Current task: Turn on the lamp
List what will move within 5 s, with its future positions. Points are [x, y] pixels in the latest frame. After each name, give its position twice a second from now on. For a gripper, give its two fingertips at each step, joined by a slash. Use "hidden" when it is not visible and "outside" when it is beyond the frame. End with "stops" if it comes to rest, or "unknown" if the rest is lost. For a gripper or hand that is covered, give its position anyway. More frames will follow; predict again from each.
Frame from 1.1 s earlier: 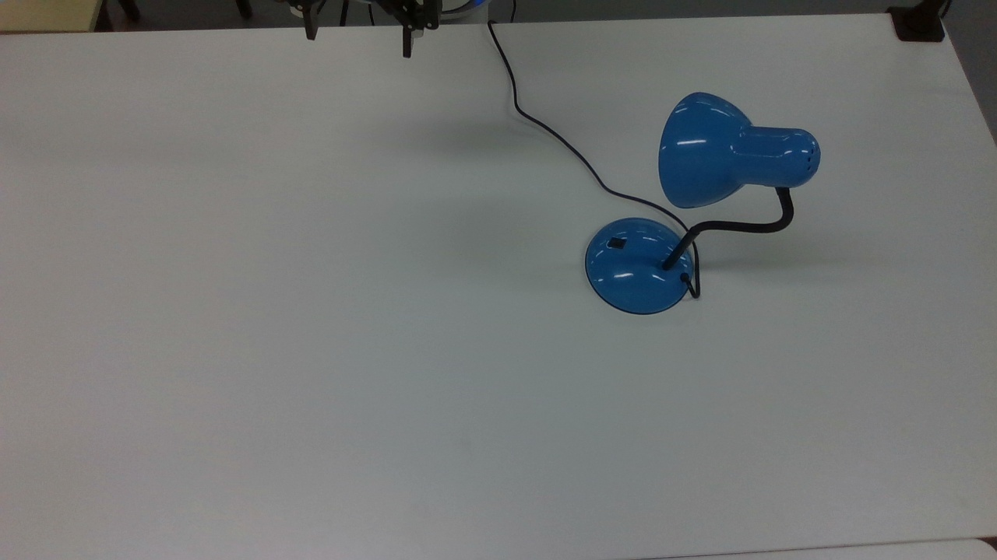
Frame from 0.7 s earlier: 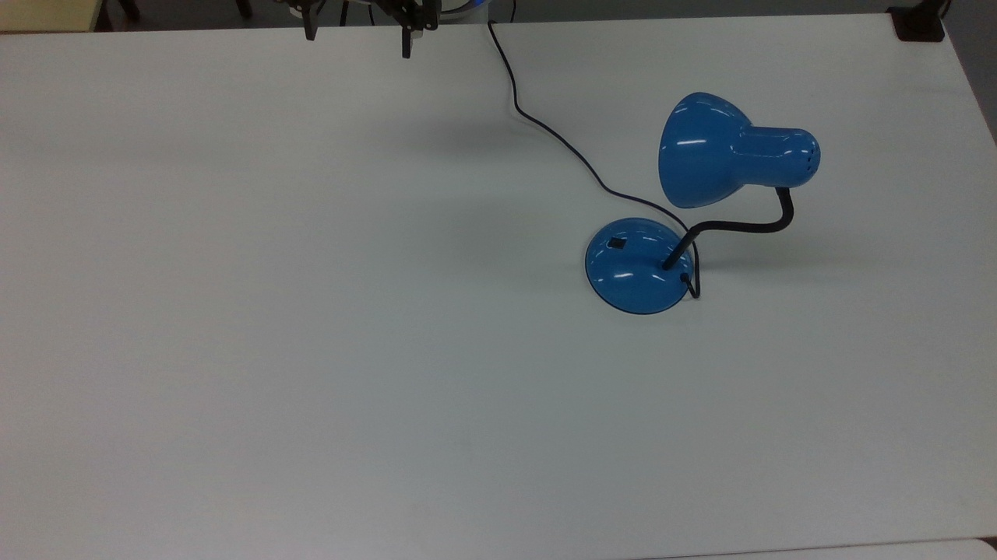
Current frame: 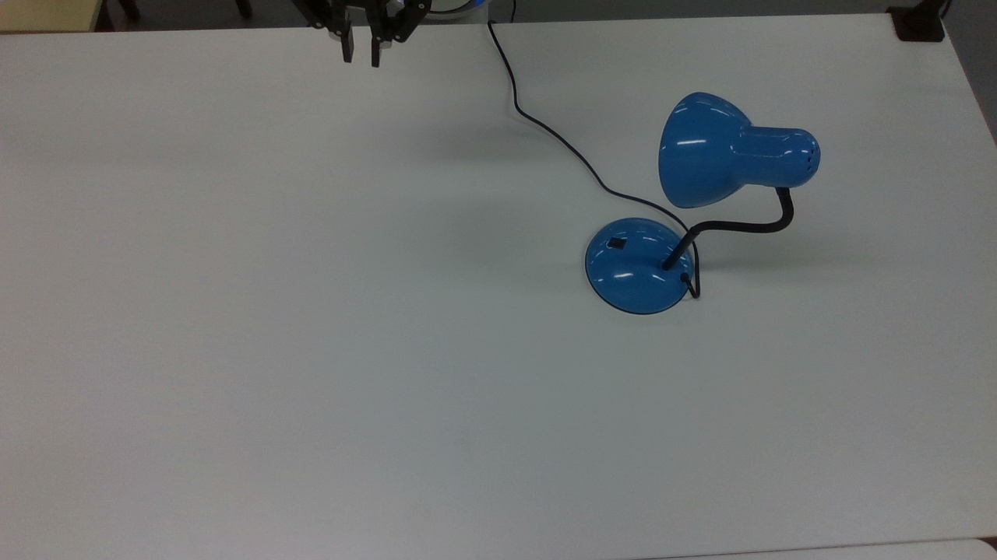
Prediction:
gripper: [351, 52]/[377, 58] [383, 65]/[384, 65] [482, 145]/[483, 145] [571, 197]/[572, 197] [608, 228]/[609, 228] [618, 239]/[618, 239] stops

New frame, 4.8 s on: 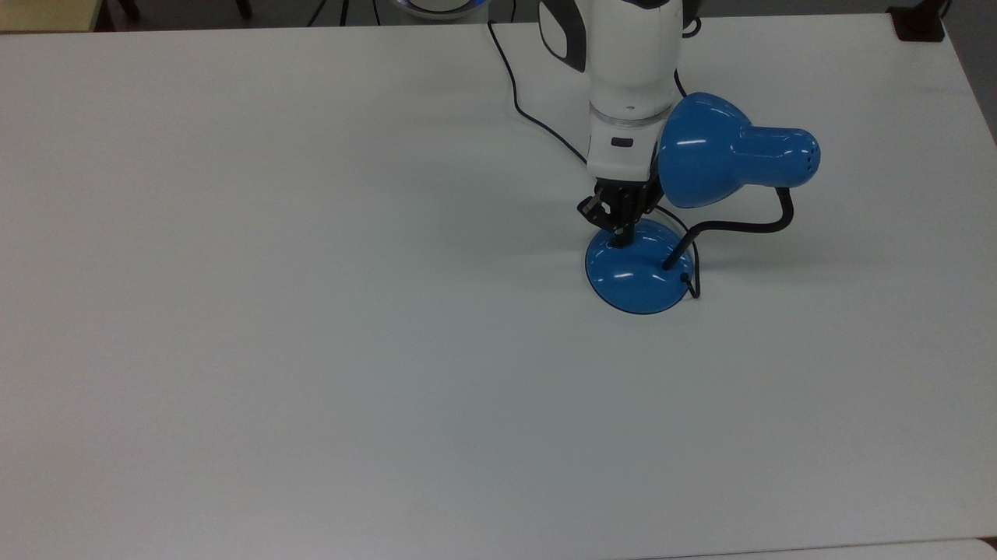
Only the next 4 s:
gripper: [623, 242]/[624, 242] [623, 243]/[624, 242] [624, 244]/[625, 244] [623, 243]/[624, 243] [532, 199]/[533, 199] [417, 146]/[418, 146] [365, 74]/[391, 78] [345, 39]/[430, 53] [337, 37]/[422, 52]

